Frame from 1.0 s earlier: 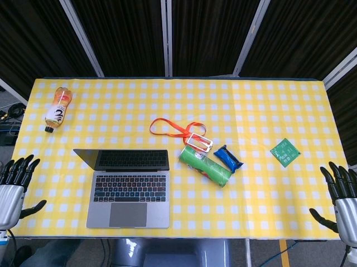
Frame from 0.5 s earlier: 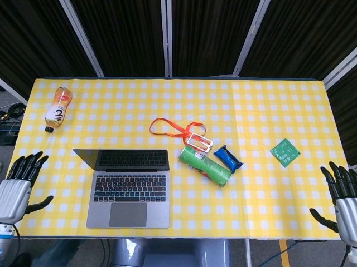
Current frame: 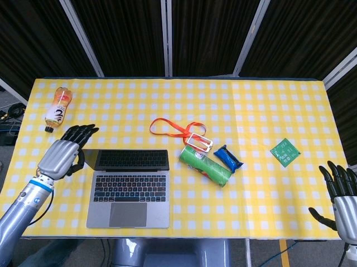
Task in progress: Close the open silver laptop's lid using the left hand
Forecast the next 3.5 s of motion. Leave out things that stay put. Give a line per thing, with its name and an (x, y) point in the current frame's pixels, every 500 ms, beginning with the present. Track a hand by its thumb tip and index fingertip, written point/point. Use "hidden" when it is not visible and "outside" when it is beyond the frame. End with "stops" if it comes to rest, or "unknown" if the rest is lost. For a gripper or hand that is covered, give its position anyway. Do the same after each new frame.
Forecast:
silver laptop: (128, 188) (128, 188) (128, 192) (128, 198) stops
left robot hand: (80, 150)/(99, 129) (96, 165)/(115, 142) (96, 164)/(116, 157) (96, 190)/(116, 187) (103, 202)/(119, 202) (111, 209)/(125, 210) (113, 209)/(127, 210) (94, 201)/(100, 175)

